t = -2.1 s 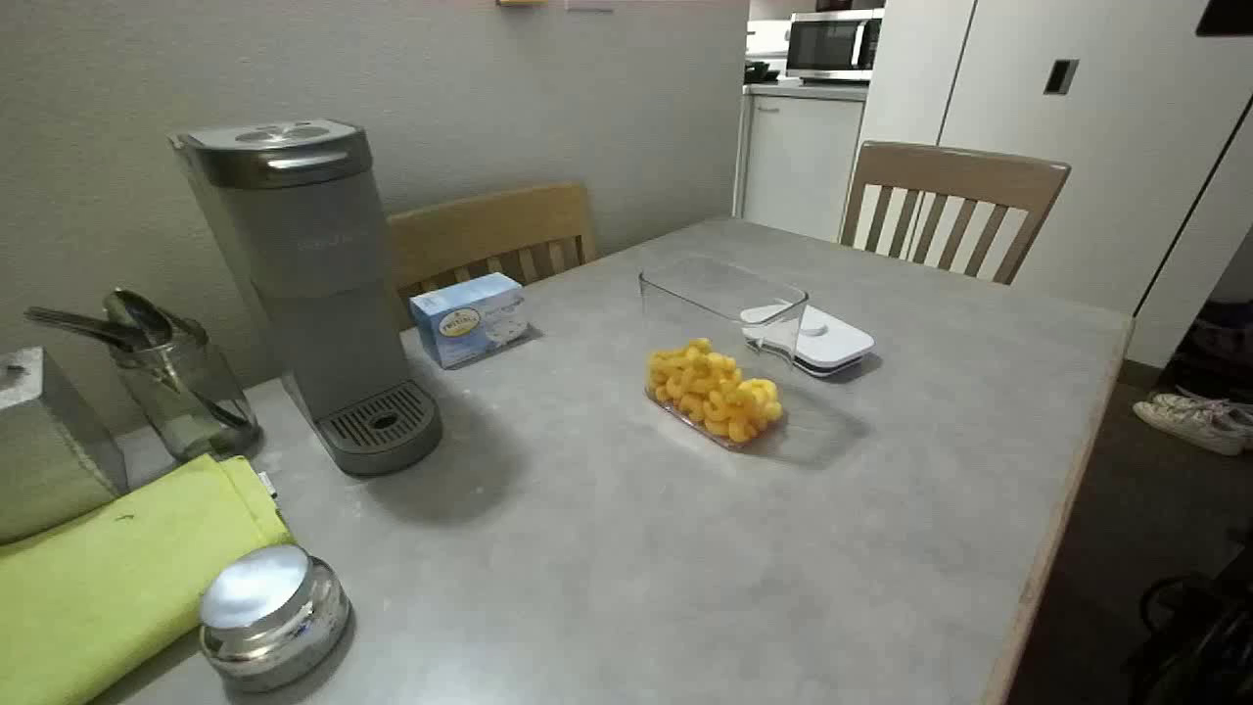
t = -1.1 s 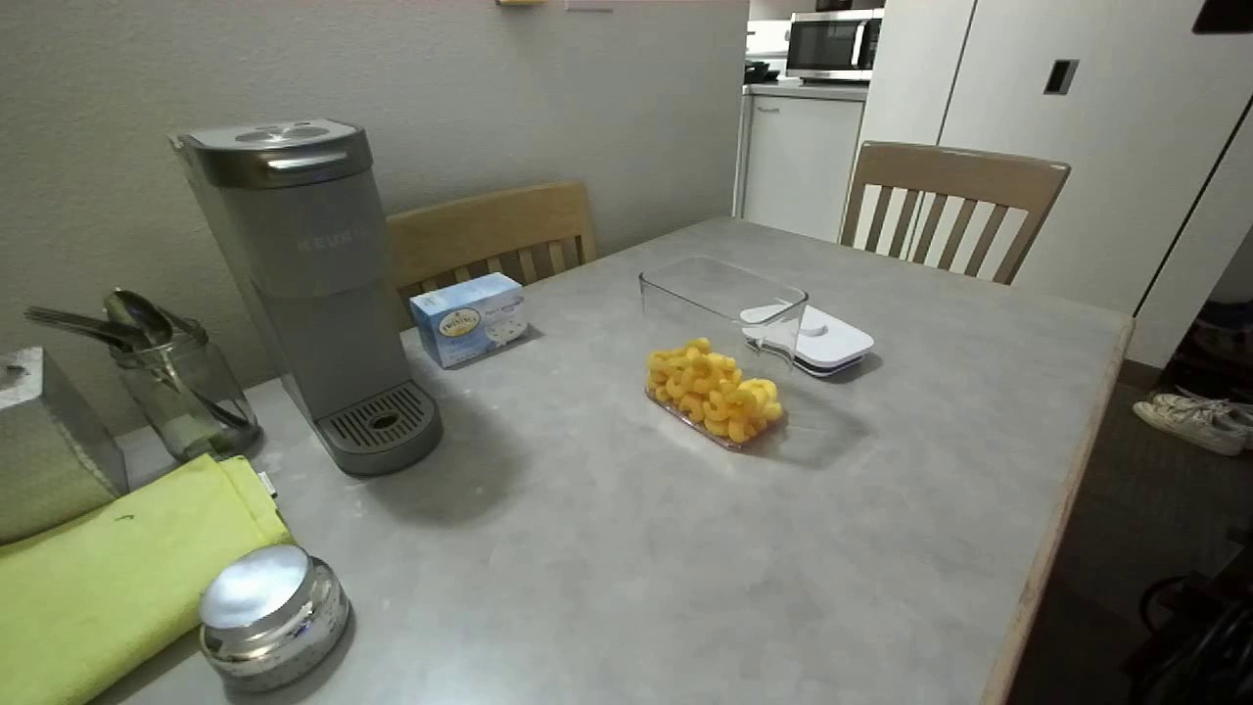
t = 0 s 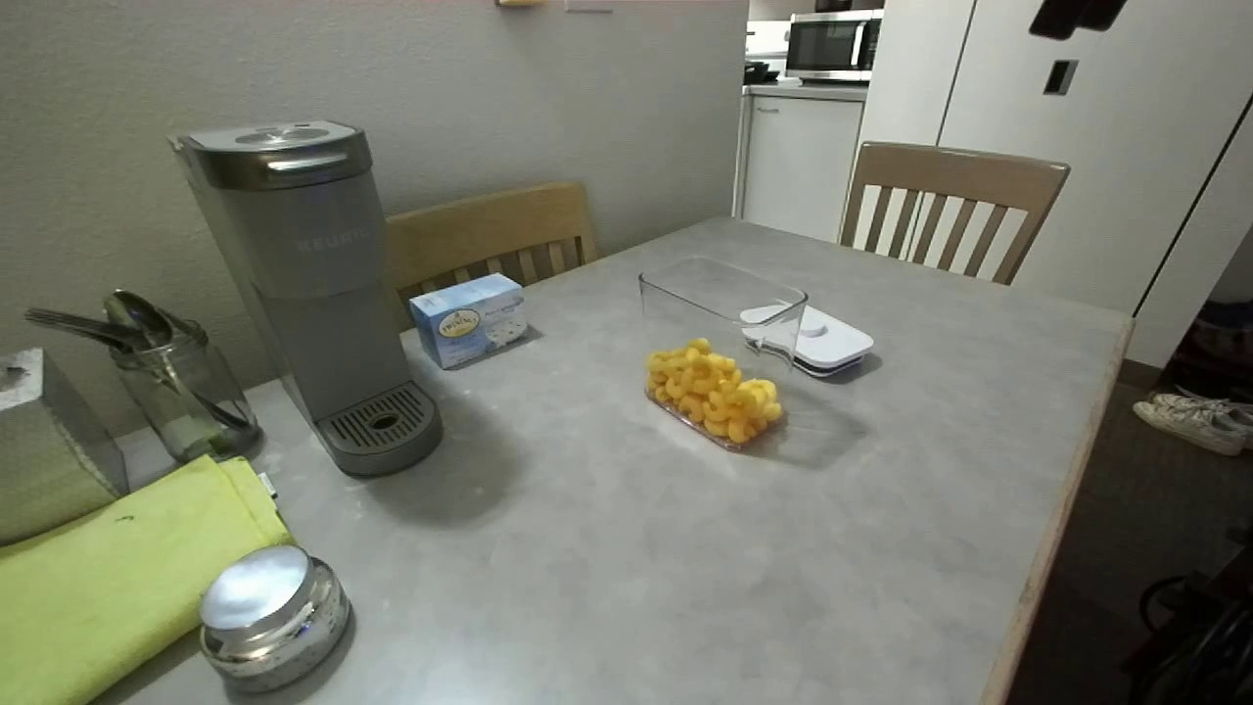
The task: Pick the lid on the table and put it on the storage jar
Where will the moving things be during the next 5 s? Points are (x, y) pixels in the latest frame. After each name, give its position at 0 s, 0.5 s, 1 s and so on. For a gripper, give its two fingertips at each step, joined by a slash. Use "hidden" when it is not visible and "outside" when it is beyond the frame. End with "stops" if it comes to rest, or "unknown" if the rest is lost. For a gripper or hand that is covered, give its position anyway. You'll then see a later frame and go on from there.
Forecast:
gripper: (1085, 23)/(1049, 32) (1088, 16)/(1054, 24) (1047, 42)/(1005, 51) (1018, 92)/(982, 105) (995, 128)/(978, 138) (983, 129)/(965, 140) (944, 152)/(917, 169) (888, 172)/(856, 192) (854, 184)/(818, 204) (858, 220)/(819, 240) (857, 260)/(815, 274)

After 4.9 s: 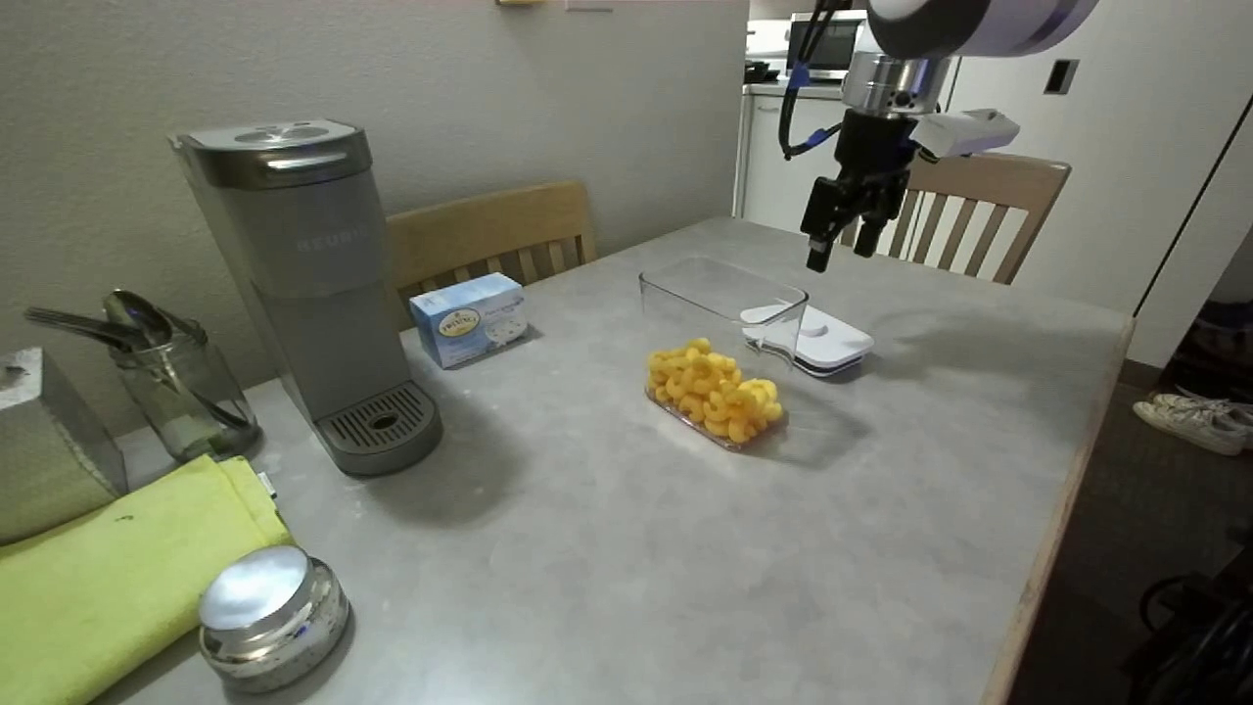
gripper: (860, 254)/(819, 269) (852, 263)/(811, 277) (850, 271)/(809, 286) (829, 289)/(788, 303) (800, 310)/(760, 324) (796, 303)/(752, 314) (801, 299)/(754, 308) (802, 297)/(753, 305) (794, 301)/(746, 309) (778, 297)/(730, 305) (797, 301)/(747, 308)

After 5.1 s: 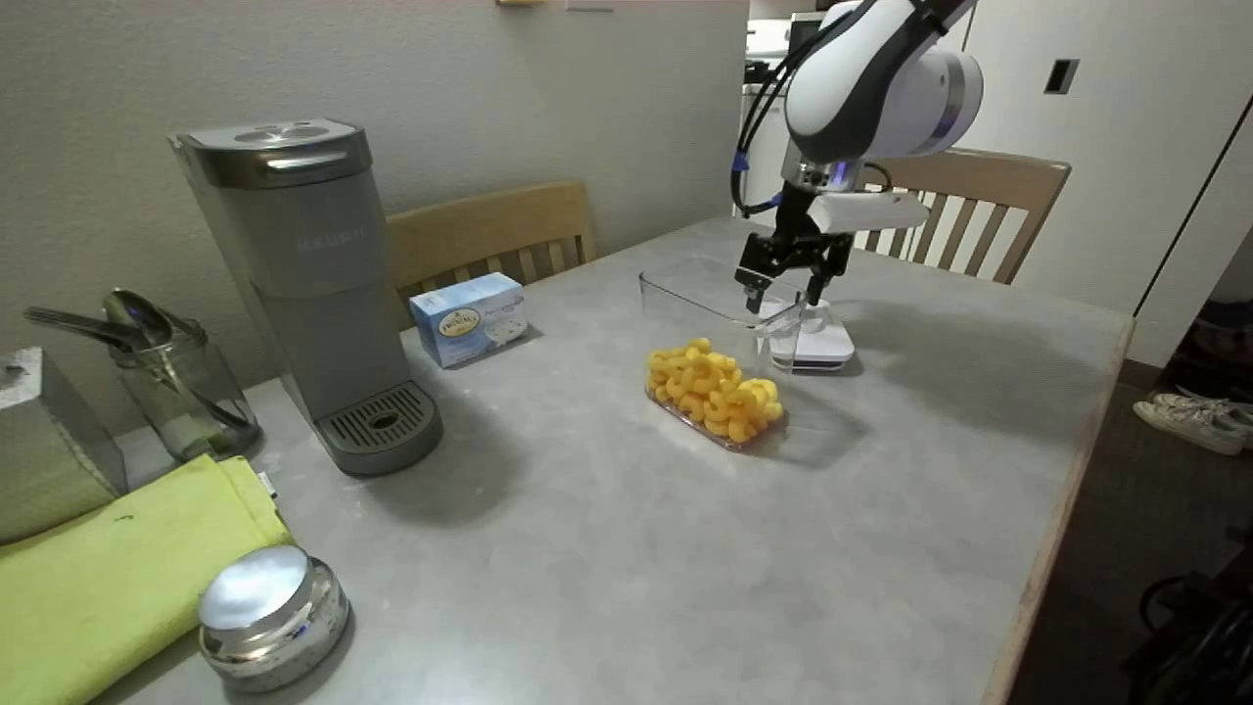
gripper: (808, 303)/(757, 310) (843, 308)/(789, 316) (841, 318)/(788, 328) (836, 319)/(785, 329) (835, 315)/(787, 326) (825, 312)/(777, 323) (815, 311)/(768, 322) (805, 312)/(771, 320) (814, 305)/(767, 315) (817, 306)/(773, 315) (824, 308)/(776, 317)

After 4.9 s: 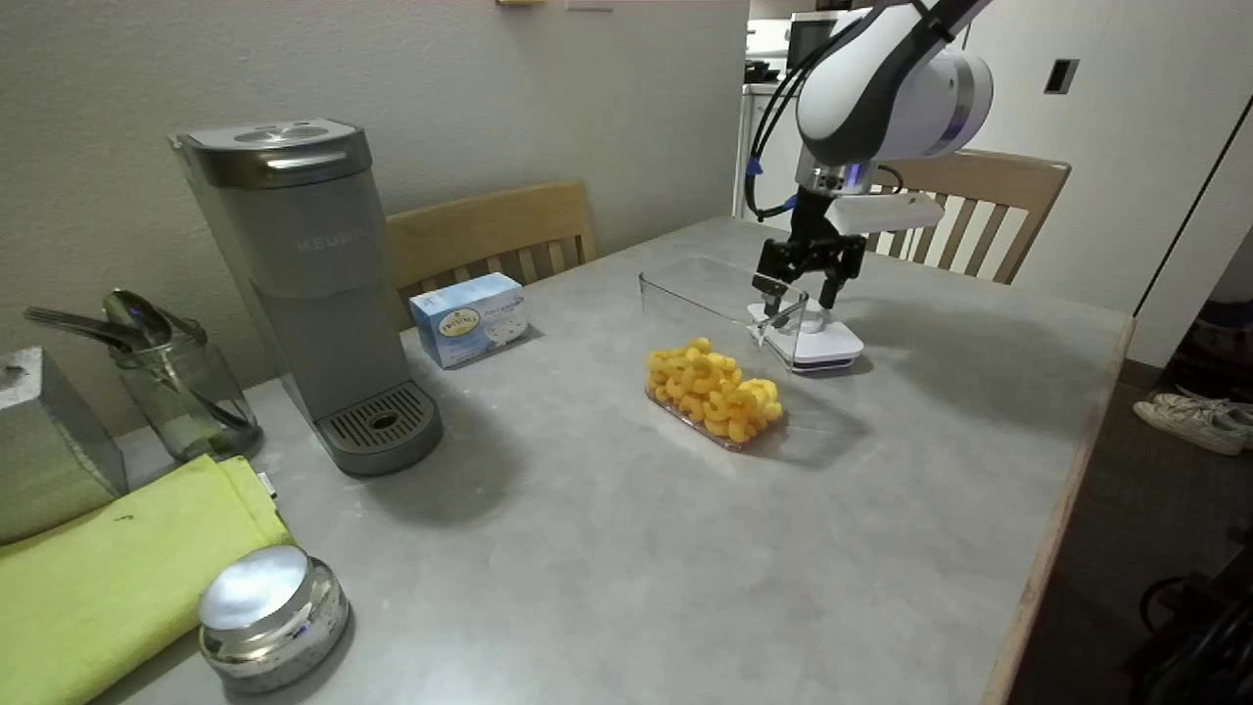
white lid with round knob: (807, 337) (807, 337) (805, 337) (805, 337) (802, 331) (794, 301) (787, 266) (775, 232) (764, 202) (744, 199) (710, 209)
gripper: (823, 306)/(775, 315) (825, 313)/(777, 322) (808, 316)/(781, 322) (808, 316)/(780, 322) (807, 312)/(779, 317) (801, 281)/(773, 286) (793, 248)/(765, 252) (781, 217)/(754, 220) (769, 185)/(743, 188) (756, 180)/(731, 183) (703, 196)/(674, 198)

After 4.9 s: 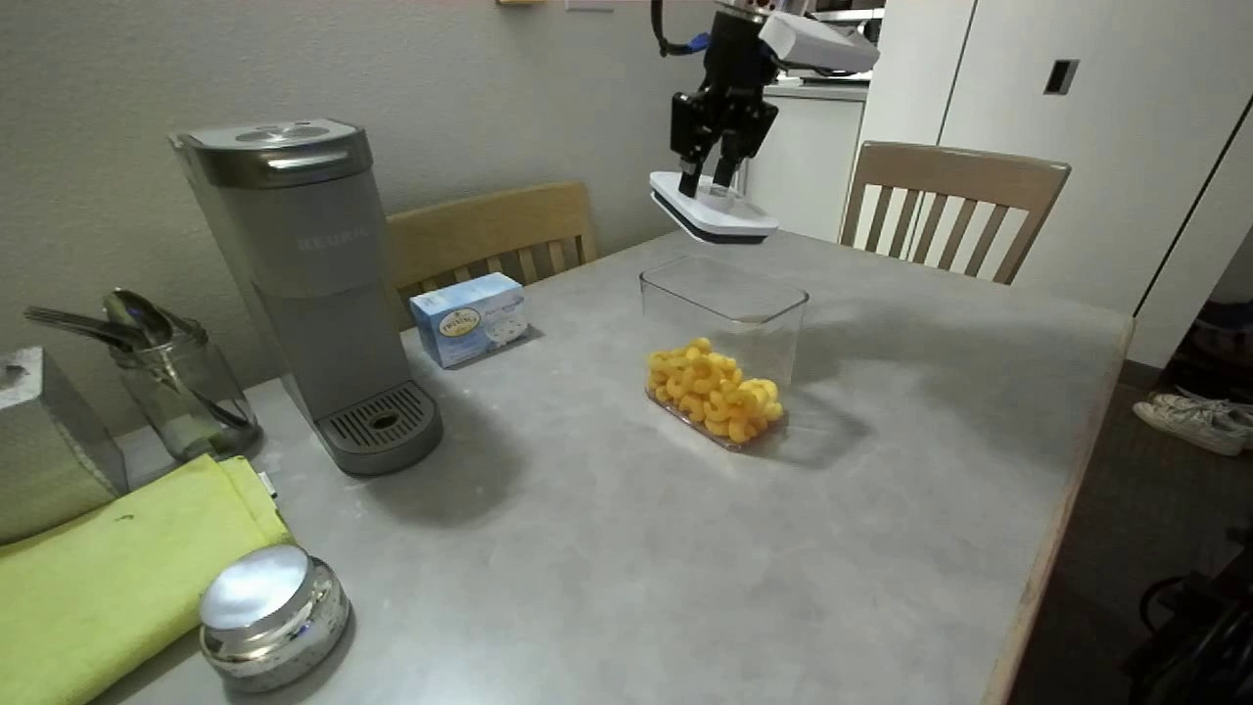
white lid with round knob: (713, 210) (703, 209) (692, 208) (718, 226) (732, 244) (706, 256) (694, 264) (696, 265) (703, 263) (714, 269) (727, 278)
gripper: (717, 191)/(689, 194) (692, 183)/(660, 186) (692, 180)/(659, 186) (733, 216)/(708, 226) (725, 224)/(712, 235) (697, 239)/(677, 248) (686, 243)/(661, 253) (691, 241)/(667, 253) (699, 239)/(675, 250) (713, 242)/(689, 254) (724, 250)/(701, 263)

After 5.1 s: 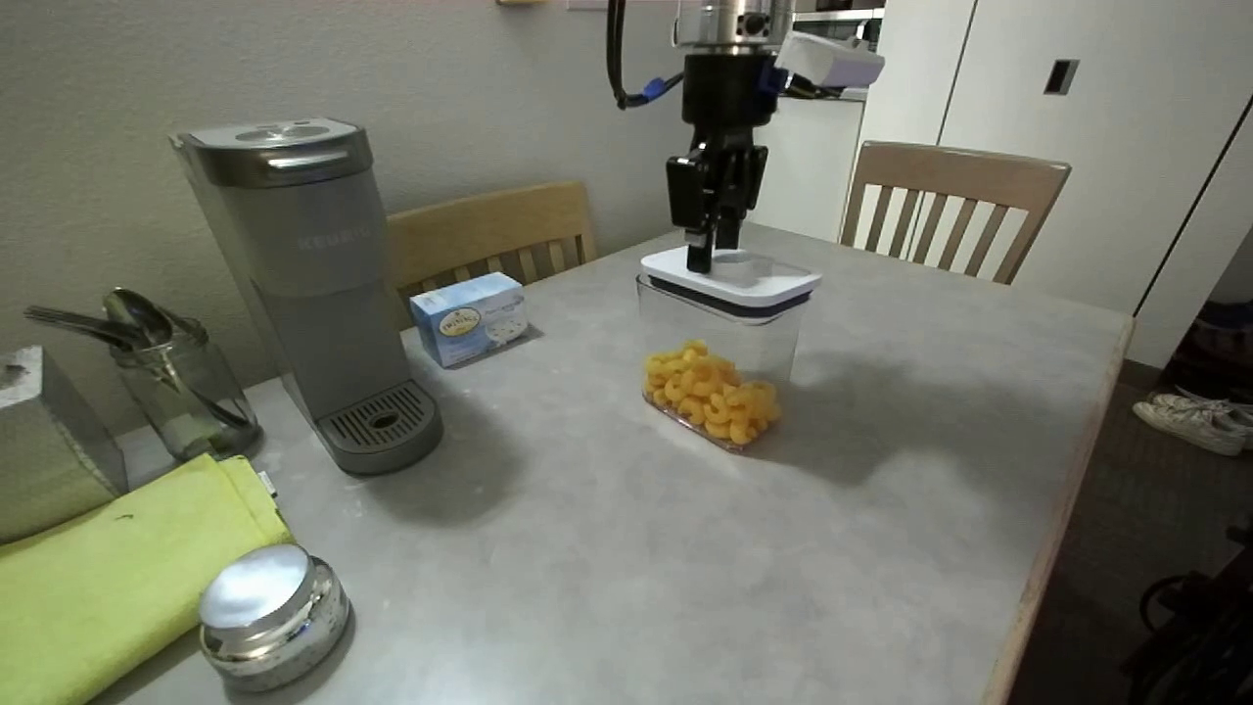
gripper: (722, 257)/(700, 269) (715, 263)/(698, 278) (709, 263)/(691, 276) (702, 264)/(681, 276) (711, 263)/(691, 276) (710, 263)/(689, 280) (720, 252)/(683, 278) (722, 233)/(676, 255) (717, 230)/(683, 244) (704, 242)/(698, 244) (710, 249)/(710, 249)

